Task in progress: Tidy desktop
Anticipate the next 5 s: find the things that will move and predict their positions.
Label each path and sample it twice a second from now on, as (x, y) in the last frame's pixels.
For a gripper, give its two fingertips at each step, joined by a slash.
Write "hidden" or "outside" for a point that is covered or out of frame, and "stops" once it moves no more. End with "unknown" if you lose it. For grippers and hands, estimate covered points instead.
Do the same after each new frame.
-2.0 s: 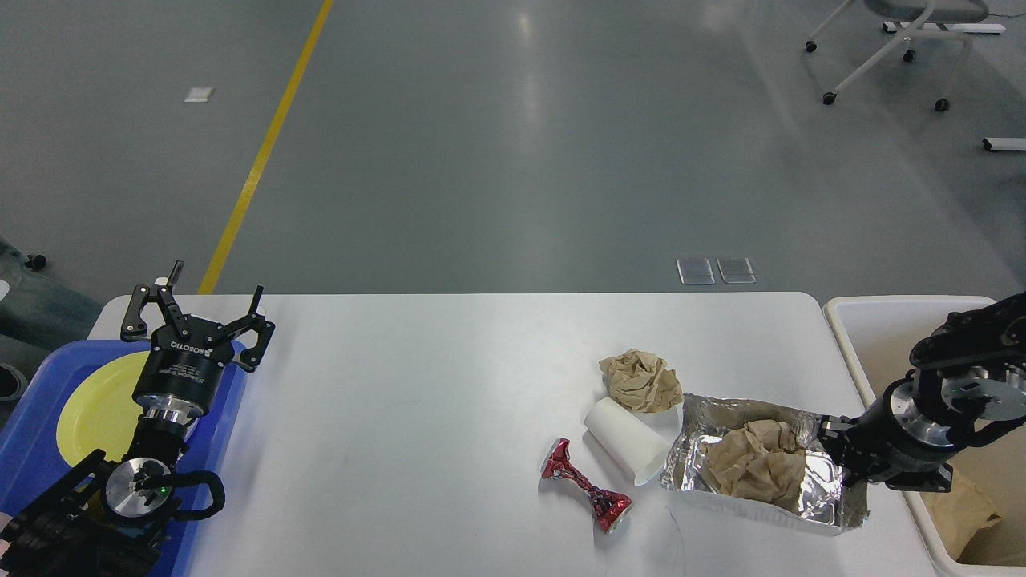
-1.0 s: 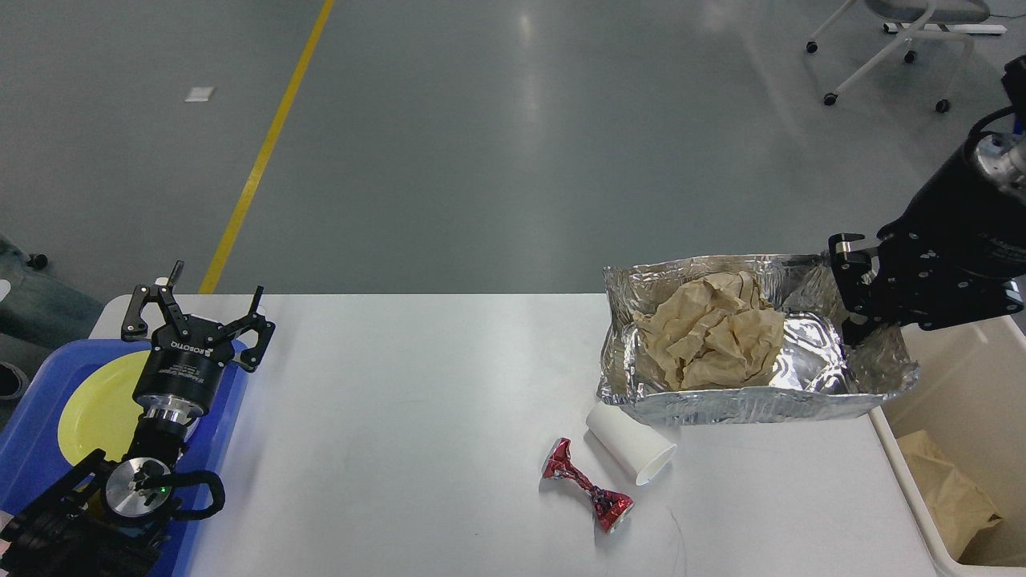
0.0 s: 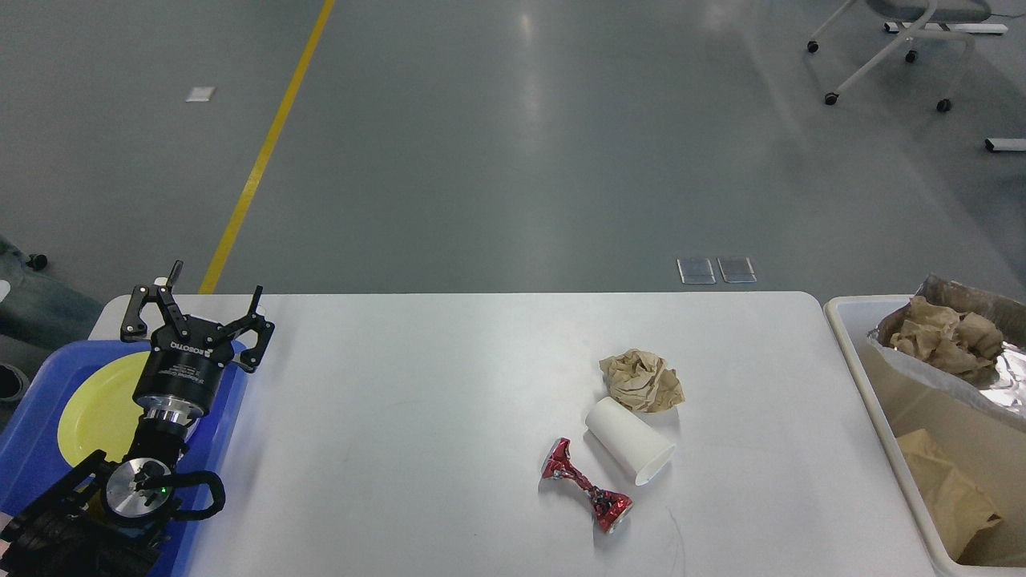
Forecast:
aluminium foil tray: (967, 353) (967, 429) (950, 446) (946, 449) hidden hidden hidden hidden hidden hidden hidden
large crumpled brown paper: (946, 338) (938, 418) (919, 435) (912, 441) hidden hidden hidden hidden hidden hidden hidden
robot's right gripper: outside outside (1019, 502)/(1019, 502) (968, 470)/outside (990, 420)/outside (881, 307)/(967, 314) (739, 216)/(837, 211) (709, 270)/(815, 257) (719, 260)/(827, 250) (679, 293)/(769, 294) (623, 338)/(686, 355)

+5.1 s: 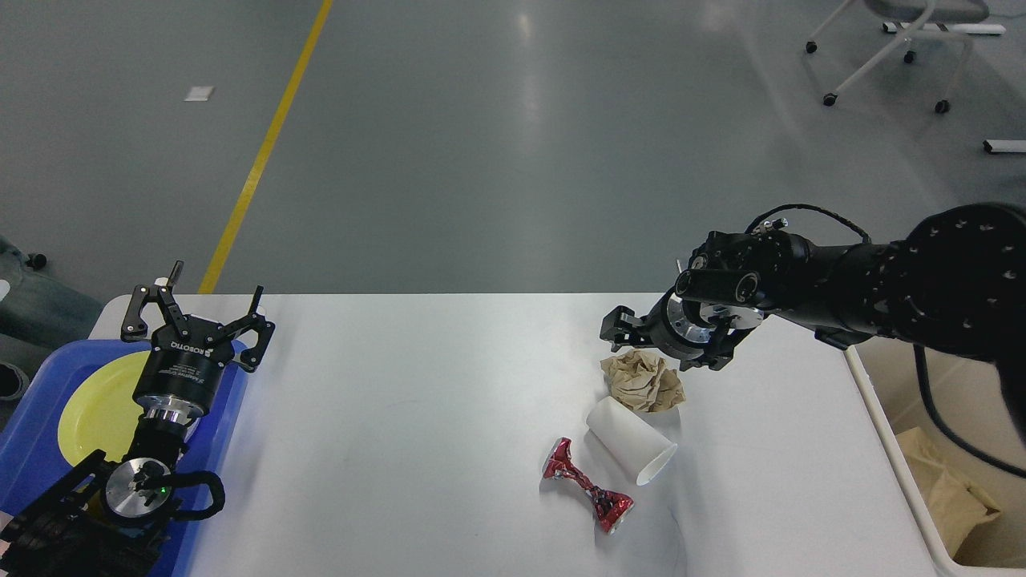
small brown paper ball: (641, 381) (643, 386) (637, 389) (658, 372) (681, 354) (725, 319) (764, 314) (931, 291) (1015, 359) hidden hidden
robot's right gripper: (617, 347)/(679, 364) (629, 372)/(685, 395) (644, 388)/(644, 388) (647, 387)/(647, 387) (685, 352)/(685, 352) (745, 305)/(745, 305) (784, 298)/(784, 298) (951, 278)/(951, 278) outside outside (968, 488)/(984, 502)

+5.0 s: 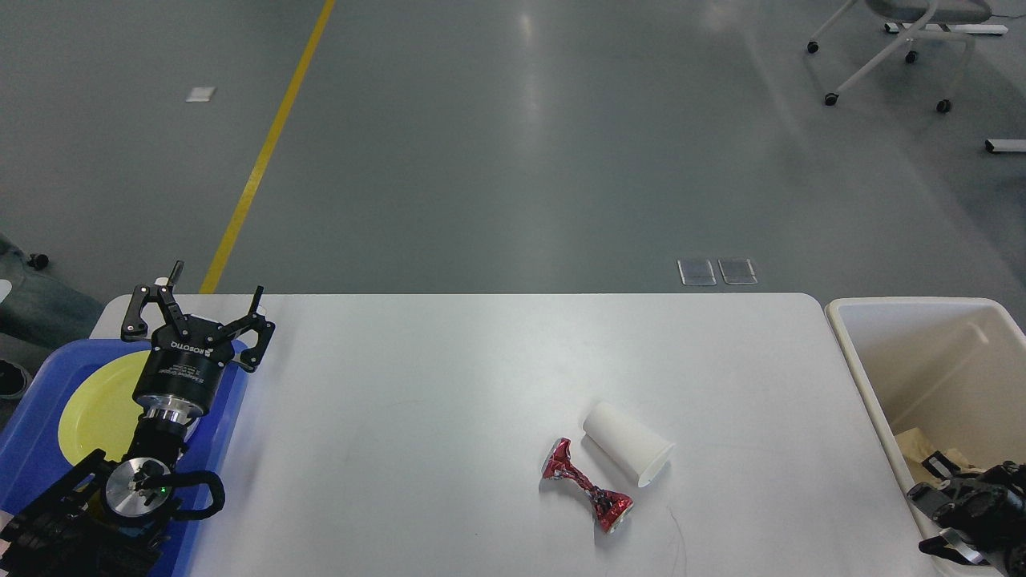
robot's right gripper: (975, 491)/(981, 497) (982, 442)/outside (973, 435)/outside (894, 359)/(971, 378) (767, 315)/(847, 309) (707, 296)/(805, 285) (702, 294)/(804, 297) (622, 381)/(707, 378) (620, 424)/(673, 385) (603, 443)/(651, 407) (615, 465)/(661, 432)

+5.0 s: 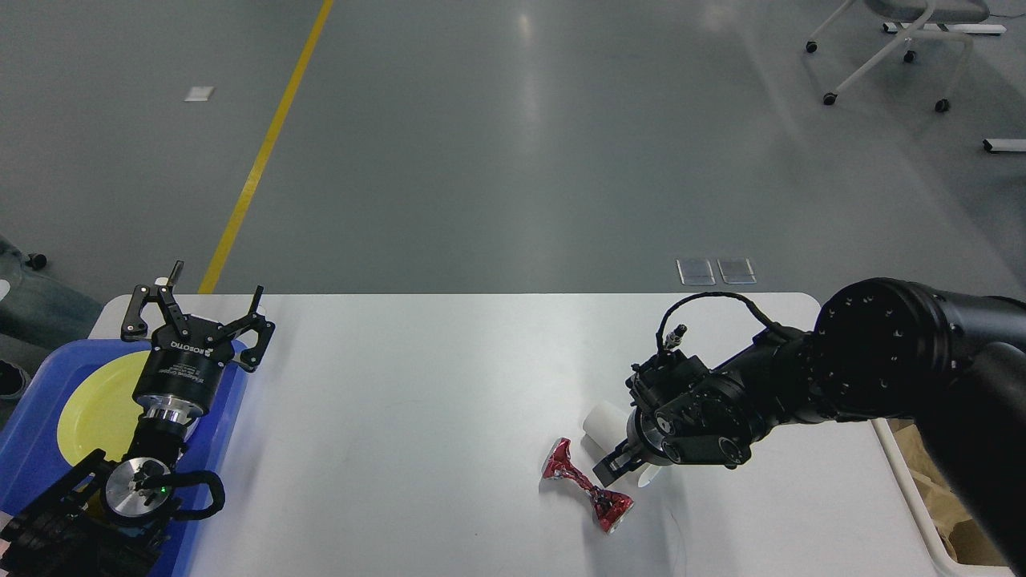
white paper cup: (627, 442) (628, 439) (643, 417) (660, 355) (753, 285) (854, 265) hidden hidden (1008, 473) (1008, 474) hidden
robot's right gripper: (615, 465)/(661, 432) (644, 455)/(644, 455) (658, 434)/(658, 434) (673, 365)/(673, 365) (762, 302)/(762, 302) (841, 295)/(841, 295) outside outside (993, 495)/(993, 495) (970, 476)/outside (962, 465)/(1024, 516)

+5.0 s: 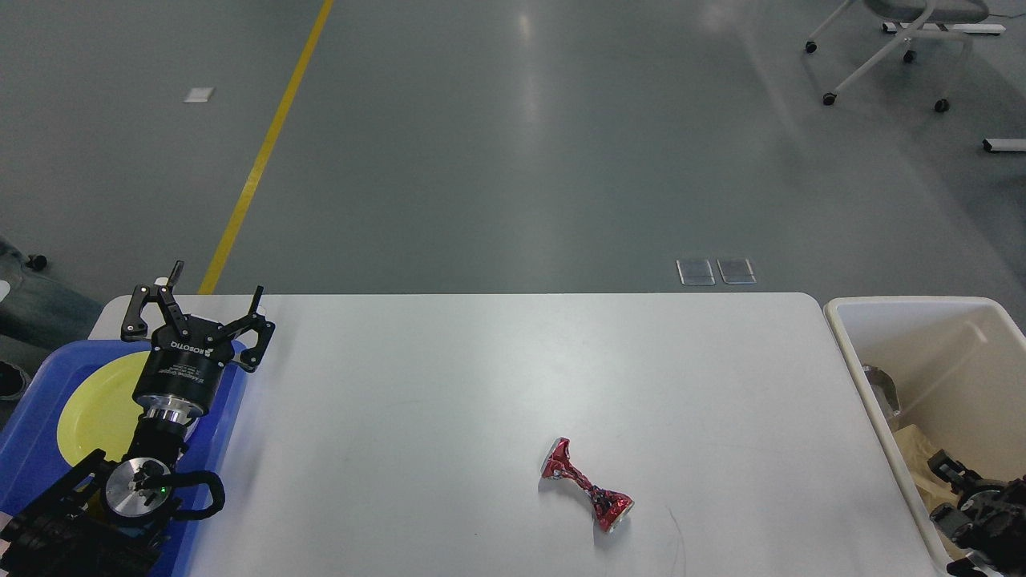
crushed red can: (587, 486) (587, 486) (587, 486) (587, 486) (587, 486) (587, 486) (587, 486) (591, 491) (593, 481) (650, 415) (725, 332)
robot's right gripper: (963, 468)/(1024, 520) (951, 399)/outside (828, 298)/(911, 301) (750, 307)/(853, 293) (711, 329)/(810, 311) (562, 430)/(633, 406) (547, 488)/(605, 464) (587, 502)/(601, 496) (595, 498)/(595, 498) (610, 446)/(610, 446) (710, 348)/(710, 348)

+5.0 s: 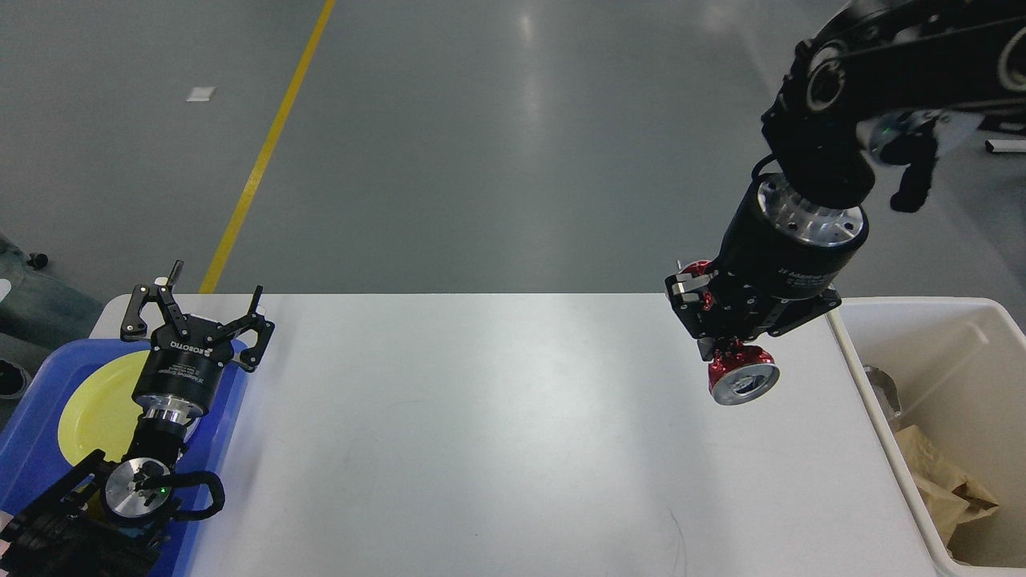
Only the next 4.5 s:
crushed red can: (725, 332) (813, 306) (937, 328) (983, 416) (990, 448) (978, 446) hidden hidden hidden hidden
robot's right gripper: (710, 348)/(710, 348) (788, 311)/(788, 311) (924, 330)/(924, 330) (1003, 437)/(1003, 437) (957, 478)/(957, 478) (950, 438)/(1012, 487) (963, 425)/(1018, 480) (989, 319)/(977, 382) (873, 248)/(835, 302) (870, 262)/(802, 295)

